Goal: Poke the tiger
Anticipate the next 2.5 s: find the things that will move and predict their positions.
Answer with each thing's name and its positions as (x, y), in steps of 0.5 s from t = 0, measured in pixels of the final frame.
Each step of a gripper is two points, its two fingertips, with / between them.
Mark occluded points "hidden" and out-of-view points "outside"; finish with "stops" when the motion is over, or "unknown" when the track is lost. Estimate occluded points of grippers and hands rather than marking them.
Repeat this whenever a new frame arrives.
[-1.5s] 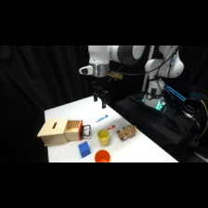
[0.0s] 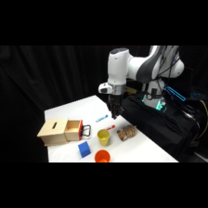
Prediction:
black robot gripper: (113, 118)/(115, 119) (119, 125)/(121, 126) (125, 132)/(126, 133) (126, 133)/(127, 134) (125, 128)/(126, 129) (118, 117)/(124, 121)

